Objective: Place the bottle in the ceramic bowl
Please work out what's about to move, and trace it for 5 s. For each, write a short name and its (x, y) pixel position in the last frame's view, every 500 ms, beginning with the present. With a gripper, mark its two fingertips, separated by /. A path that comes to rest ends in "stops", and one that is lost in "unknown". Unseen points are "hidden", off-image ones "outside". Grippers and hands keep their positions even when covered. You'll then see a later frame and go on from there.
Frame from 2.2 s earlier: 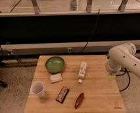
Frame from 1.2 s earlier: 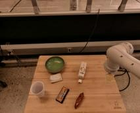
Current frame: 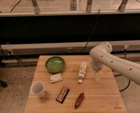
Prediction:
white bottle: (82, 72) (82, 72) (82, 72) (82, 72) (82, 72) (82, 72) (82, 72) (83, 72) (84, 72) (86, 73) (86, 73)
robot's right gripper: (96, 78)/(90, 64) (93, 77)/(85, 64) (91, 77)/(82, 66) (90, 78)/(79, 68) (89, 79)/(78, 70) (88, 80)/(77, 71) (88, 81)/(77, 73) (88, 82)/(77, 74) (88, 83)/(77, 74) (86, 82)/(79, 76) (83, 80)/(82, 79)

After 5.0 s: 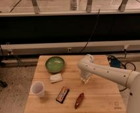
white bottle: (86, 73) (87, 71) (87, 69) (84, 67) (80, 65) (77, 63) (73, 61) (69, 61) (66, 60) (62, 58) (59, 58)
robot's right gripper: (83, 80)/(82, 79) (83, 77)/(83, 77) (82, 74)/(82, 74) (79, 72)/(79, 72) (76, 70)/(75, 70) (73, 68)/(72, 68) (69, 67)/(68, 67) (66, 66)/(65, 66) (64, 65)/(63, 64) (59, 64)/(58, 63) (57, 64)/(56, 63)

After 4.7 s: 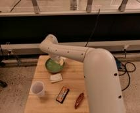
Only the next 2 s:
white bottle: (61, 58) (59, 58) (58, 59) (57, 59) (55, 60)
robot's right gripper: (59, 63)/(58, 63) (57, 64)/(55, 63) (59, 65)/(52, 63) (59, 65)/(50, 63) (61, 65)/(48, 62)

